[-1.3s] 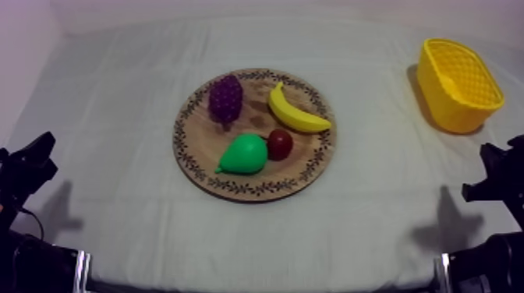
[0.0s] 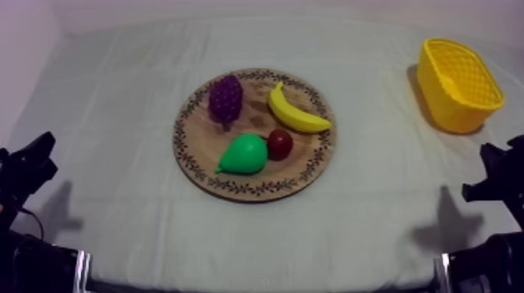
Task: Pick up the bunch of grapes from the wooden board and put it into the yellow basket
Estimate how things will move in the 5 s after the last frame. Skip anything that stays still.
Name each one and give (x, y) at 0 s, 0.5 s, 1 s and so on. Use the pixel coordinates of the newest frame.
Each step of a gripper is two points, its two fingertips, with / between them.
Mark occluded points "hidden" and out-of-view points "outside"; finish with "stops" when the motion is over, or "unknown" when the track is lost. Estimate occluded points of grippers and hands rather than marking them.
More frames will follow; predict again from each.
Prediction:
robot's right gripper: (489, 151)/(489, 151) (489, 151)/(489, 151) (488, 140)/(488, 140) (485, 86)/(485, 86) (434, 17)/(434, 17) outside outside (228, 32)/(228, 32) (215, 60)/(244, 49) (206, 62)/(263, 44) (208, 84)/(260, 67)

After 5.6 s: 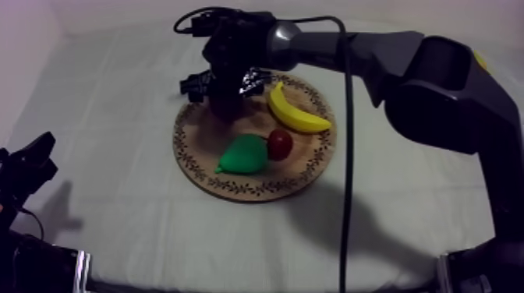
purple grape bunch: (226, 100) (232, 88) (273, 52) (339, 1) (445, 1) (480, 13) (479, 61) (454, 77) (451, 85) stops
robot's right gripper: (203, 105)/(246, 87) (210, 102)/(242, 88) (236, 63)/(270, 49) outside outside (464, 3)/(493, 2) (464, 55)/(493, 55) (450, 56)/(489, 59) (466, 45)/(507, 48) (483, 66)/(520, 65) (480, 112)/(514, 106)

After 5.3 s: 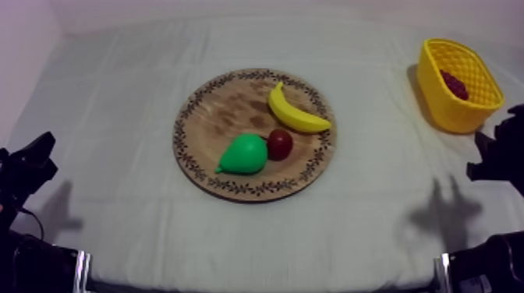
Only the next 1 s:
robot's right gripper: (479, 137)/(504, 131) (491, 148)/(493, 147) (483, 147)/(484, 147)

